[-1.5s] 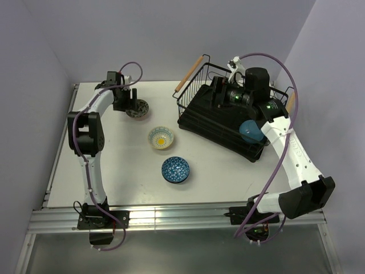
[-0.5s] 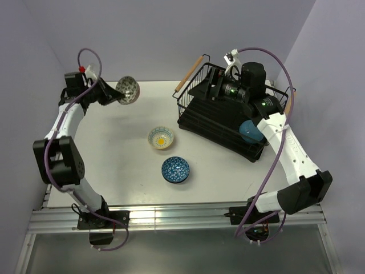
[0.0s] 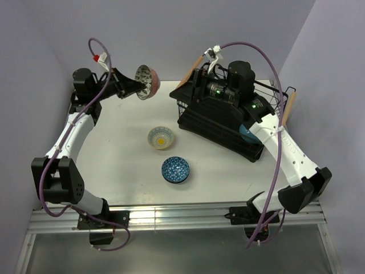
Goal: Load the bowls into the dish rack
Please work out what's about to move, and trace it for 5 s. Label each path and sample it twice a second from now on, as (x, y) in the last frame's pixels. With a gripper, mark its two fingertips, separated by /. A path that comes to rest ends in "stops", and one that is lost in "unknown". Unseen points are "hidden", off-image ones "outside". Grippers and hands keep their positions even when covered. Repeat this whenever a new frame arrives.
pink bowl with black floral interior: (147, 82) (154, 85) (160, 87) (164, 89) (167, 90) (194, 82) (213, 79) (214, 85) hidden hidden hidden
robot's left gripper: (144, 85)/(144, 85) (160, 88)/(160, 88) (163, 92)/(163, 92) (164, 91)/(164, 91) (163, 93)/(165, 91) (156, 93)/(160, 87) (138, 79)/(146, 77) (132, 80)/(140, 76) (126, 83)/(134, 78) stops
robot's right gripper: (170, 93)/(182, 90) (162, 95)/(176, 89) (162, 94)/(176, 89) (162, 96)/(174, 93) (165, 97)/(176, 94) (191, 88)/(203, 84) (214, 90)/(226, 78) (215, 94)/(223, 81) (215, 92)/(220, 78) (215, 95)/(219, 82) (216, 108)/(217, 93)

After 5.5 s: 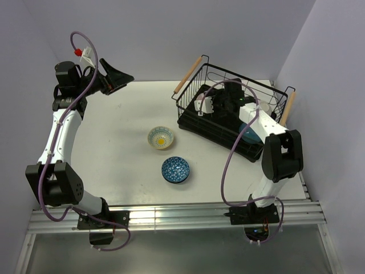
pink bowl with black floral interior: (205, 102) (199, 98) (199, 102) (202, 104) (203, 103) (203, 102) (204, 103) (204, 103) (204, 103) (204, 105) (203, 112)
robot's right gripper: (212, 110)/(210, 96) (207, 105)/(203, 91) (207, 110)/(205, 95) (211, 111)/(208, 96) (212, 109)/(209, 95) (210, 110)/(207, 93) (210, 112)/(206, 94) (211, 82)/(213, 76) (211, 84)/(212, 84) (207, 93)/(207, 93) (199, 107)/(201, 107)

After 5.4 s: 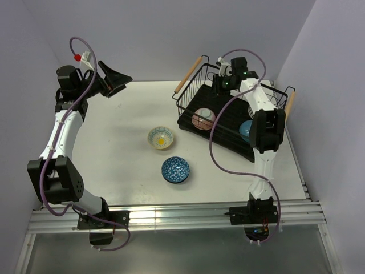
pink bowl with black floral interior: (204, 119) (204, 119) (200, 118) (195, 117) stops
yellow bowl with teal pattern: (161, 138) (161, 138) (161, 138) (161, 138) (161, 138) (161, 138) (154, 135) (139, 109) (147, 97) (154, 94) (157, 94)
robot's left gripper: (125, 86)/(131, 78) (124, 86)/(130, 78) (123, 90)/(131, 83) (123, 109)/(134, 102) (139, 129)/(151, 127) (151, 141)/(157, 141) (150, 141)/(150, 141) (128, 108)/(129, 108) (148, 98)/(149, 98) (155, 95)/(155, 95) (158, 96)/(158, 96)
robot's right gripper: (208, 98)/(211, 97) (221, 113)/(224, 110) (210, 123)/(214, 119) (203, 123)/(206, 118) (211, 108)/(221, 98) (225, 83)/(244, 71) (221, 89)/(238, 81) (206, 84)/(217, 83) (171, 100)/(180, 95) (161, 102)/(170, 99) (159, 100)/(167, 96)

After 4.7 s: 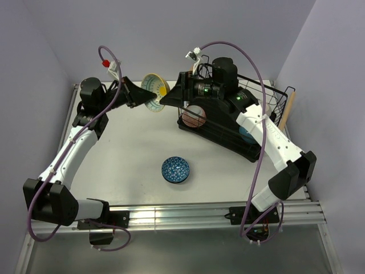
yellow bowl with teal pattern: (155, 92) (157, 95) (163, 95) (182, 93) (211, 97) (229, 104) (224, 112) (223, 115) (221, 117) (220, 123) (218, 124)
robot's left gripper: (156, 95)/(156, 94) (158, 97)/(158, 97) (157, 99)/(159, 98) (155, 100)/(162, 98) (153, 92)/(161, 92) (150, 92)/(159, 91) (149, 92)/(157, 90) stops
robot's right gripper: (160, 101)/(169, 97) (160, 100)/(166, 97) (161, 101)/(167, 98) (184, 96)/(191, 93) (222, 96)/(232, 88) (229, 110)/(237, 100) (222, 118)/(228, 107) (221, 120)/(227, 109) (219, 127)/(225, 112) (217, 120)/(223, 110) (229, 114)/(233, 111)

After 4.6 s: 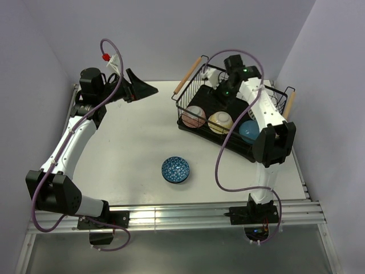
yellow bowl with teal pattern: (220, 123) (217, 125) (215, 127) stops
blue triangle-patterned bowl: (175, 170) (175, 170) (175, 170) (175, 170) (175, 170) (175, 170) (175, 169) (175, 168) (176, 164) (177, 154) (176, 135)
robot's left gripper: (149, 92)/(157, 90) (145, 94)/(155, 91) (141, 112)/(153, 116) (156, 139)/(163, 146) (167, 157)/(166, 171) (173, 175)/(169, 186) (173, 175)/(170, 183) (171, 179)/(170, 182) (174, 177)/(174, 177) (175, 168)/(175, 168) (177, 144)/(177, 144)
robot's right gripper: (219, 110)/(224, 102) (229, 117)/(233, 114) (226, 124)/(230, 121) (229, 107)/(239, 99) (225, 96)/(240, 88) (223, 102)/(239, 94) (221, 108)/(237, 101) (222, 108)/(237, 101) (221, 108)/(236, 100) (222, 97)/(238, 92) (216, 96)/(226, 99)

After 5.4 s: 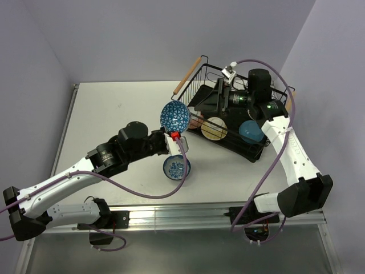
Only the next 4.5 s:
blue triangle-patterned bowl: (175, 117) (175, 117) (176, 117) (177, 117) (181, 115) (204, 92) (225, 82) hidden hidden hidden
robot's left gripper: (180, 133)/(180, 133) (182, 132)/(182, 132) (183, 133)/(183, 133) (183, 133)/(183, 134) (179, 122)/(186, 138) (173, 110)/(186, 132) (144, 101)/(162, 108) (137, 102)/(155, 106) (131, 101)/(149, 103) (128, 102)/(147, 104)
robot's right gripper: (195, 107)/(201, 112) (184, 115)/(189, 120) (182, 117)/(186, 122) (183, 118)/(186, 123) (186, 115)/(189, 120) (210, 87)/(220, 88) (219, 91)/(233, 85) (216, 93)/(225, 81) (215, 89)/(219, 75) (214, 96)/(216, 81)

